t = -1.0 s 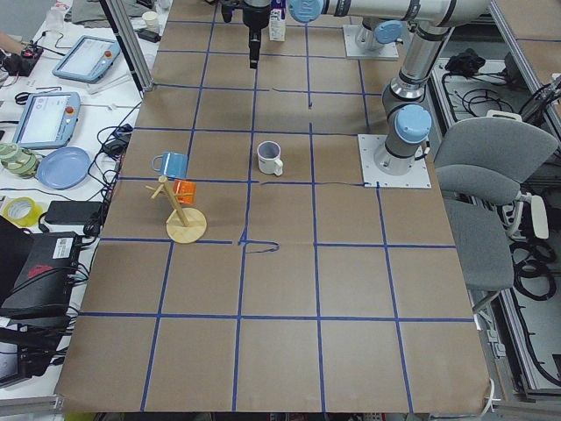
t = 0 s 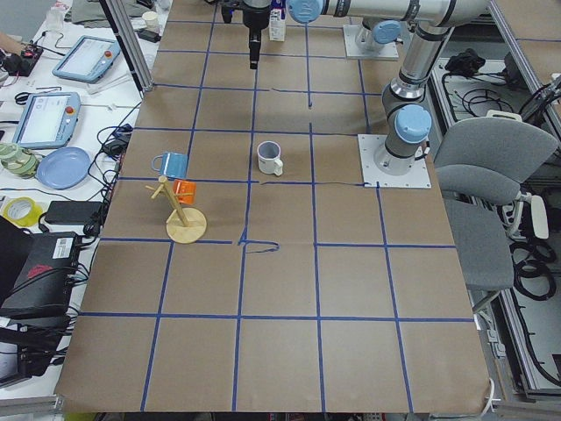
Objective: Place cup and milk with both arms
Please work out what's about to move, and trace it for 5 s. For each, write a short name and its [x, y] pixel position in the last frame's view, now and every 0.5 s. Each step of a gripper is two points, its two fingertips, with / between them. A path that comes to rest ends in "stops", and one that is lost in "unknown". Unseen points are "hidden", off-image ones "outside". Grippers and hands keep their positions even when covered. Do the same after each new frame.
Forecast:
white mug: [269, 158] [269, 158] [269, 158] [269, 158] [269, 158] [269, 158] [269, 158] [265, 139] [261, 117] [268, 90] [275, 78]
left gripper: [253, 69]/[253, 65] [253, 70]/[253, 65] [253, 72]/[253, 67] [256, 102]/[254, 97] [258, 132]/[254, 127] [261, 152]/[256, 148] [266, 163]/[261, 161] [264, 144]/[259, 141] [261, 120]/[258, 116] [270, 93]/[267, 88] [272, 76]/[270, 70]

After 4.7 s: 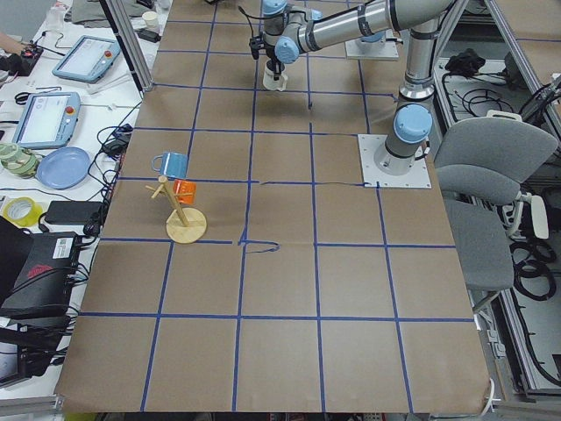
blue and white milk carton: hidden hidden hidden [273, 16] [275, 34] [277, 48] [278, 54] stops
left gripper: [277, 80]/[274, 75] [268, 72]/[266, 67] [259, 64]/[258, 59] [250, 57]/[250, 51] [245, 63]/[243, 56] [244, 67]/[241, 59] [246, 68]/[243, 60] [246, 69]/[244, 61] stops
right gripper: outside outside outside outside [282, 32]/[280, 26] [284, 38]/[281, 32] [286, 46]/[283, 39] [286, 48]/[284, 40] [284, 46]/[283, 39] outside outside

